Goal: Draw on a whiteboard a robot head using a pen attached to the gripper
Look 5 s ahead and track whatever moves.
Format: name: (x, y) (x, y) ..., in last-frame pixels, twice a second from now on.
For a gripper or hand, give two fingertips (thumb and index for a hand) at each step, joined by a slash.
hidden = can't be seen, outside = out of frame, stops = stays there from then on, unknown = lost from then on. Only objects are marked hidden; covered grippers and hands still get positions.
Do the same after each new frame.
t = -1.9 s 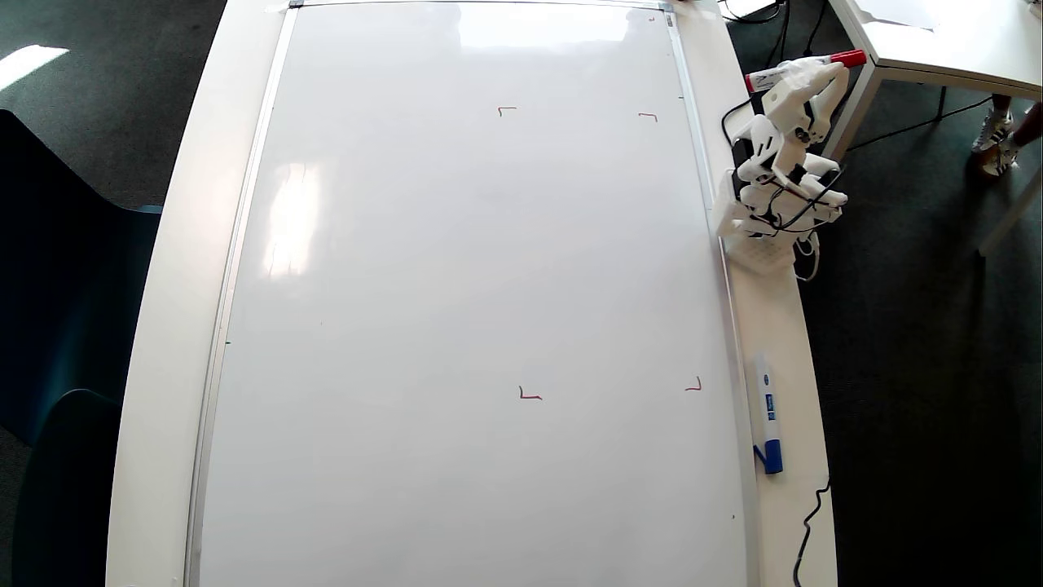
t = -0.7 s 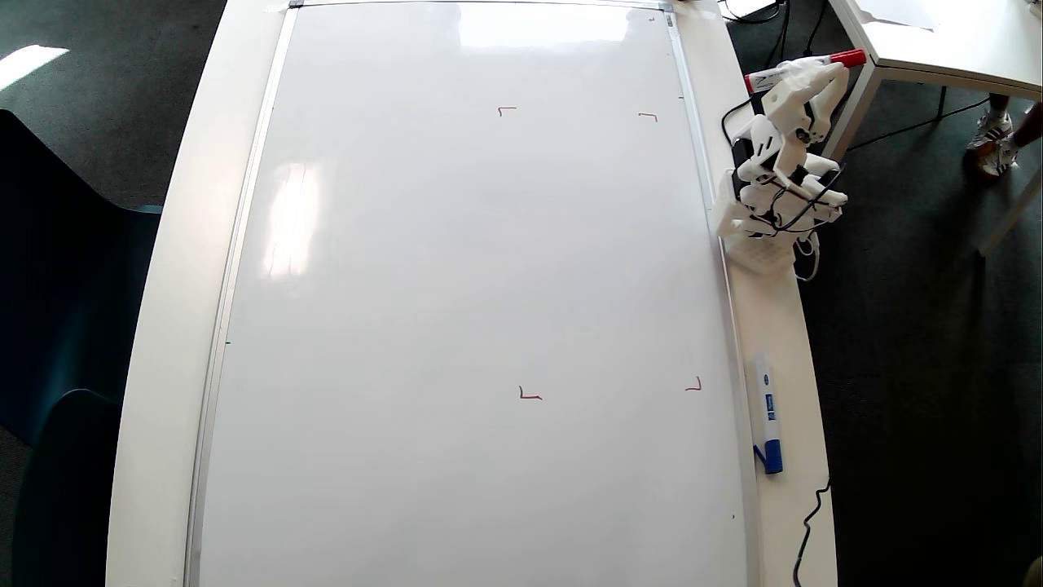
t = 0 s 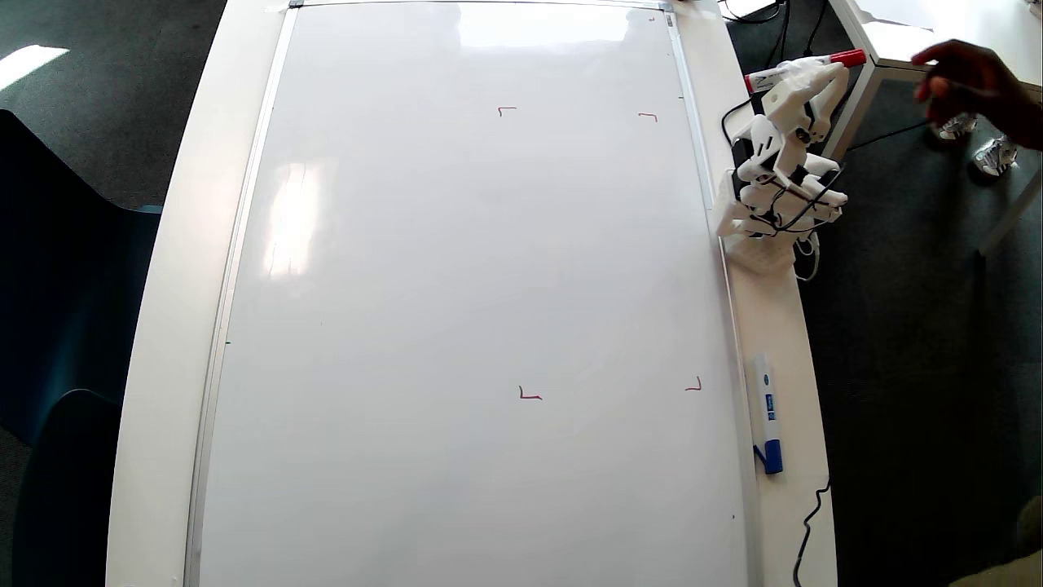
red whiteboard marker: (799, 72) (799, 70) (799, 70) (785, 5) (776, 0) (705, 67) (635, 134) (577, 194) (567, 226) (557, 258) (552, 277)
human hand: (918, 95)/(913, 60) (877, 60)/(872, 41) outside outside outside outside outside outside outside outside outside
gripper: (842, 66)/(842, 66) (842, 66)/(842, 65) (841, 64)/(841, 64) outside outside outside (567, 167)/(567, 167) (551, 257)/(551, 257) (560, 304)/(559, 304) (555, 325)/(555, 325) (549, 331)/(549, 331)

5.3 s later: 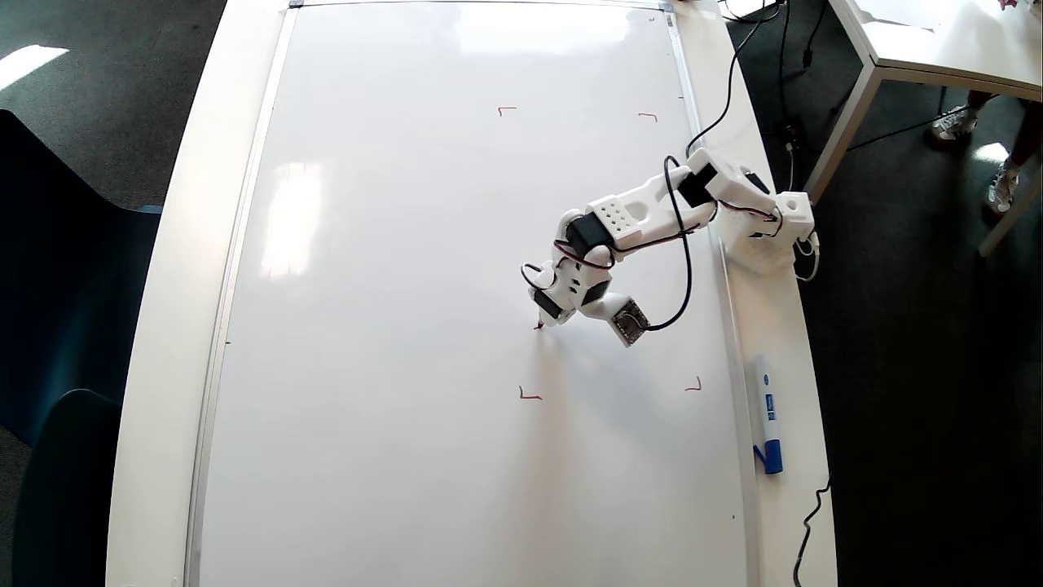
red whiteboard marker: (554, 276) (582, 279) (610, 273) (638, 267) (652, 260) (651, 246) (640, 222) (633, 198) (630, 170) (629, 143) (618, 137)
gripper: (560, 328)/(560, 328) (594, 329)/(594, 329) (626, 323)/(626, 323) (655, 313)/(655, 313) (667, 303)/(667, 303) (668, 291)/(668, 291) (653, 268)/(653, 268) (647, 243)/(646, 243) (639, 215)/(639, 215) (636, 187)/(636, 187) (627, 178)/(627, 178)

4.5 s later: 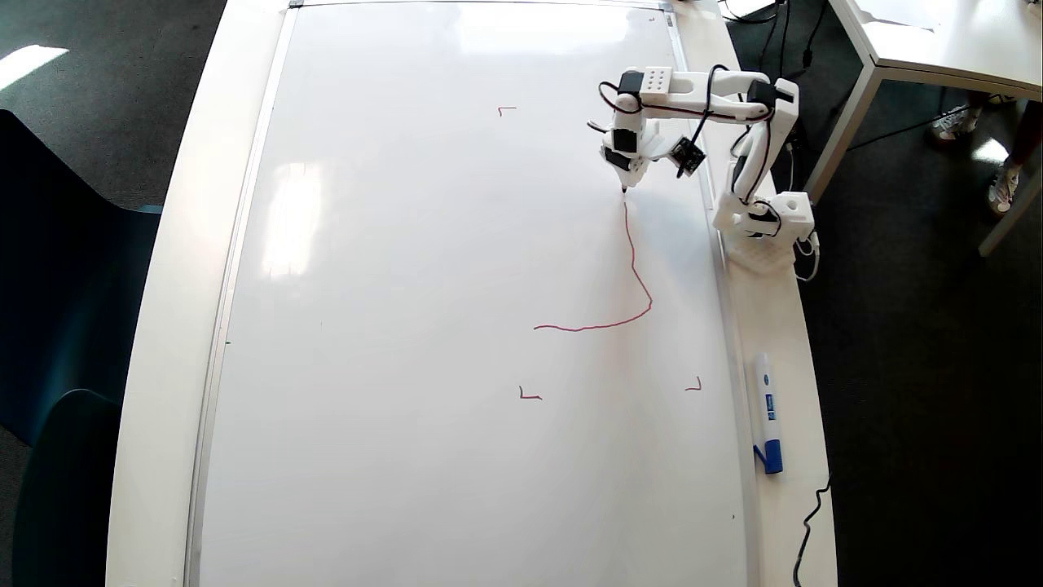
red whiteboard marker: (629, 143) (618, 137) (606, 130) (582, 124) (544, 123) (537, 137) (536, 163) (538, 193) (540, 214) (542, 234) (544, 258)
gripper: (636, 187)/(636, 187) (627, 178)/(627, 178) (619, 172)/(619, 172) (582, 171)/(582, 171) (542, 173)/(541, 173) (538, 183)/(538, 183) (538, 217)/(537, 217) (542, 248)/(542, 248) (551, 268)/(551, 268) (552, 289)/(552, 289) (560, 315)/(560, 314)

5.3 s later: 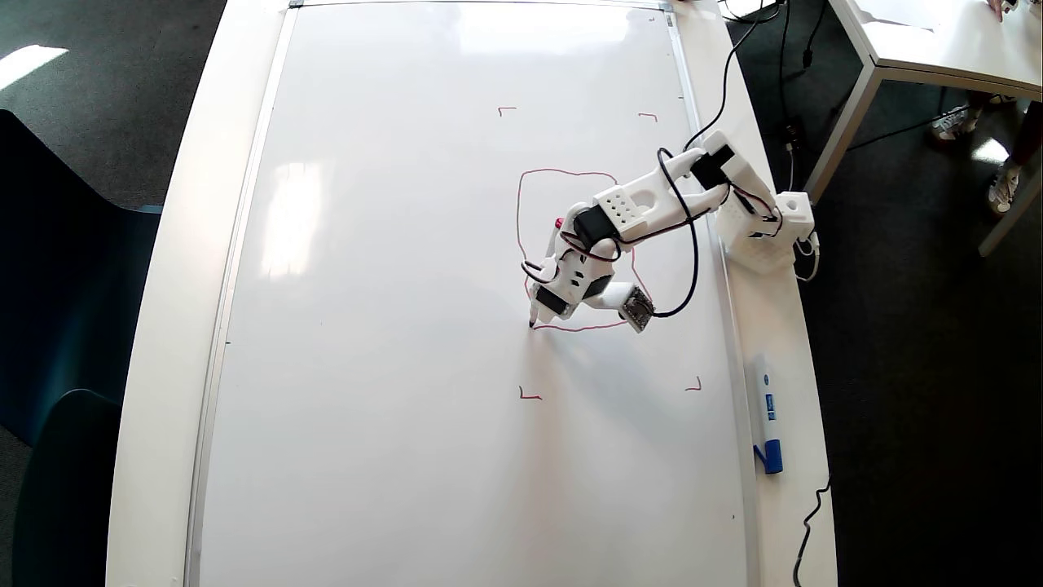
red whiteboard marker: (546, 272) (548, 274) (564, 259) (574, 236) (568, 242) (563, 248) (561, 235) (562, 219) (576, 220) (579, 243) (572, 251)
gripper: (559, 326)/(559, 326) (560, 329)/(560, 329) (574, 311)/(574, 311) (583, 286)/(583, 286) (578, 292)/(578, 291) (570, 299)/(569, 299) (568, 285)/(568, 284) (574, 266)/(574, 266) (591, 268)/(591, 268) (603, 288)/(603, 288) (584, 298)/(584, 298)

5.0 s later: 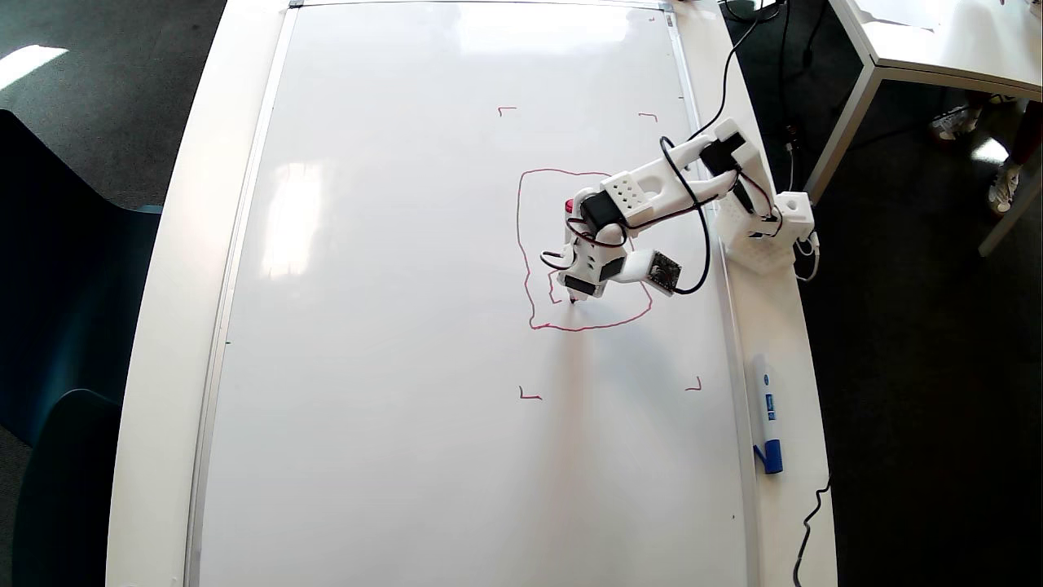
red whiteboard marker: (572, 251) (567, 253) (562, 225) (570, 184) (568, 171) (557, 174) (553, 180) (569, 181) (574, 178) (574, 153) (564, 152)
gripper: (584, 298)/(584, 298) (579, 300)/(579, 300) (572, 277)/(572, 277) (581, 233)/(581, 233) (572, 214)/(572, 214) (566, 223)/(565, 223) (560, 228)/(560, 228) (583, 230)/(583, 229) (587, 224)/(587, 224) (586, 199)/(586, 199) (573, 192)/(573, 192)

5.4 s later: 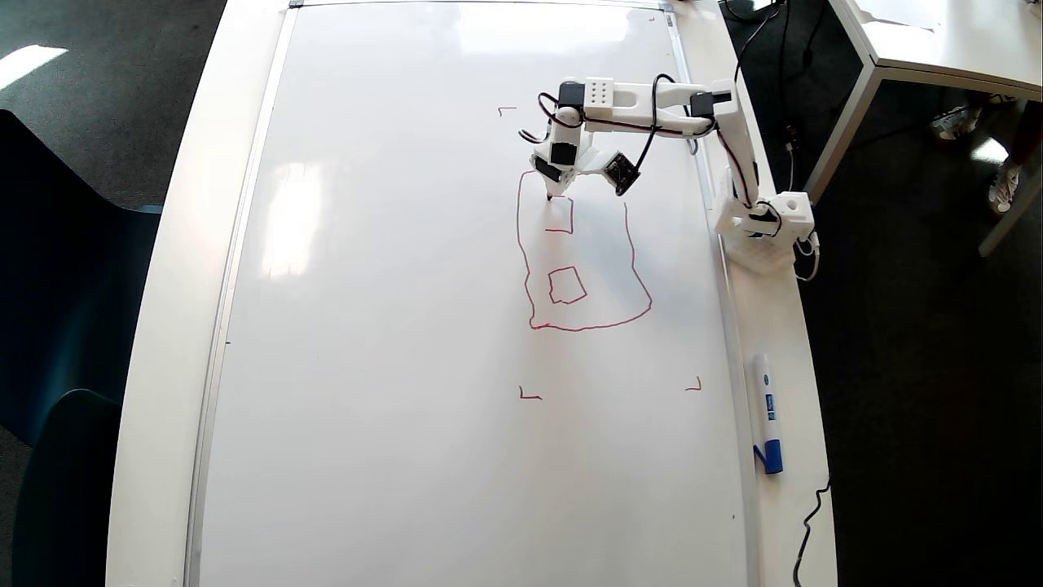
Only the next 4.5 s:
red whiteboard marker: (556, 152) (551, 163) (552, 183) (555, 182) (568, 175) (588, 195) (599, 208) (592, 210) (584, 195) (586, 192)
gripper: (562, 197)/(562, 196) (557, 207)/(557, 207) (558, 232)/(558, 232) (558, 234)/(558, 233) (572, 225)/(572, 225) (613, 243)/(613, 243) (614, 253)/(614, 253) (602, 257)/(602, 257) (592, 239)/(592, 239) (599, 237)/(599, 237)

